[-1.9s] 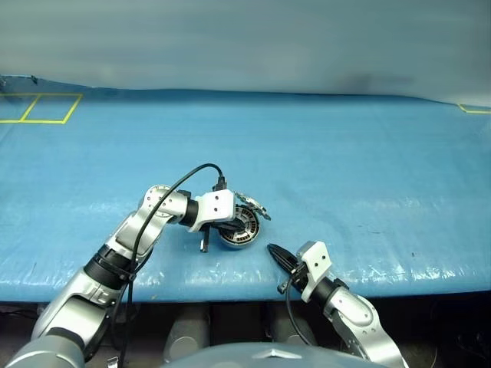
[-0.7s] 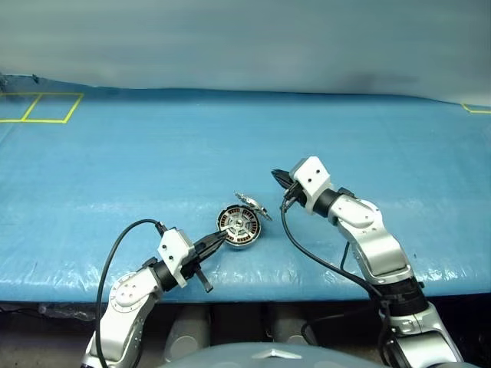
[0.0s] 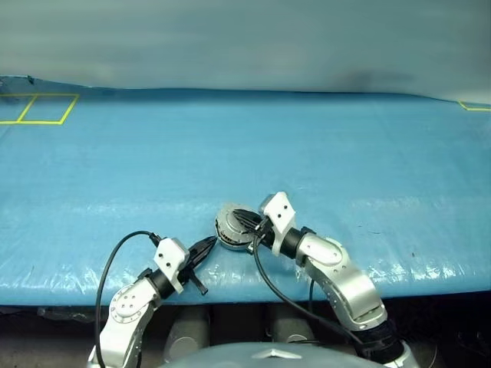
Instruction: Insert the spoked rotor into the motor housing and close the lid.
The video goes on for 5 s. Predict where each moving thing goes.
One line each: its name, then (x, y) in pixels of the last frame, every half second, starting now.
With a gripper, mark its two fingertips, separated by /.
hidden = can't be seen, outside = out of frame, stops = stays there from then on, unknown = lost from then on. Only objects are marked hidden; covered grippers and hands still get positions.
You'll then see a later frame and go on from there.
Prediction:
left gripper: (217, 238)/(216, 236) (218, 238)/(216, 236) (218, 237)/(217, 235) (219, 237)/(217, 235) (219, 235)/(218, 233) (219, 235)/(218, 232) (220, 235)/(218, 232) (220, 235)/(219, 232) (216, 229)/(215, 227) (210, 221)/(208, 219) (204, 213)/(202, 212)
right gripper: (232, 212)/(234, 209) (228, 219)/(237, 208) (223, 225)/(241, 207) (221, 228)/(244, 205) (226, 227)/(243, 209) stops

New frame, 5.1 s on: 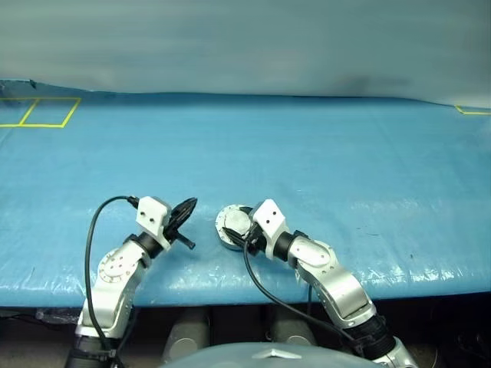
round metal motor housing: (236, 228) (235, 228) (236, 229) (238, 230) (239, 230) (238, 231) (236, 231) (235, 230) (247, 200) (241, 181) (220, 191)
round silver motor lid: (236, 224) (235, 224) (236, 225) (238, 226) (239, 227) (238, 228) (236, 228) (235, 227) (247, 197) (241, 178) (220, 188)
left gripper: (197, 199)/(195, 198) (218, 202)/(215, 200) (225, 208)/(223, 206) (228, 213)/(225, 212) (229, 215)/(226, 213) (227, 215)/(225, 213) (226, 214)/(224, 213) (222, 200)/(220, 199) (214, 192)/(211, 197) (209, 188)/(206, 200) (216, 185)/(211, 201)
right gripper: (222, 227)/(239, 208) (221, 228)/(238, 208) (226, 233)/(245, 212) (235, 240)/(256, 218) (247, 233)/(266, 227) (241, 230)/(252, 240) (244, 231)/(249, 242) (247, 230)/(250, 240) (261, 201)/(263, 212) (255, 182)/(257, 195) (236, 190)/(238, 202)

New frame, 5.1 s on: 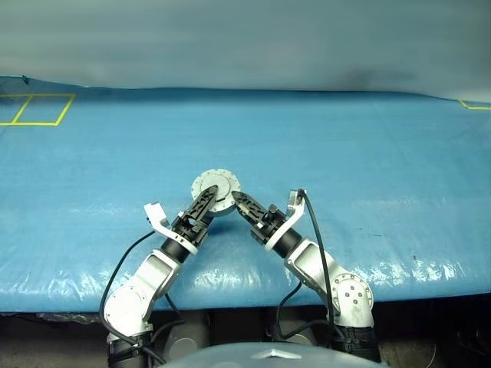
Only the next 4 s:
round metal motor housing: (216, 192) (207, 196) (193, 183) (178, 156) (180, 152) (175, 161) (179, 161) stops
round silver motor lid: (216, 189) (207, 194) (193, 181) (177, 153) (180, 149) (174, 157) (178, 157) stops
left gripper: (217, 185)/(213, 202) (214, 184)/(209, 201) (198, 171)/(195, 188) (182, 144)/(180, 159) (186, 140)/(182, 154) (182, 170)/(169, 175) (187, 208)/(161, 205) (189, 214)/(158, 204) (190, 216)/(160, 205)
right gripper: (232, 192)/(235, 203) (231, 198)/(236, 210) (239, 212)/(253, 214) (245, 231)/(273, 214) (248, 233)/(276, 216) (246, 231)/(273, 214) (257, 219)/(286, 206) (264, 216)/(294, 204) (265, 217)/(294, 205)

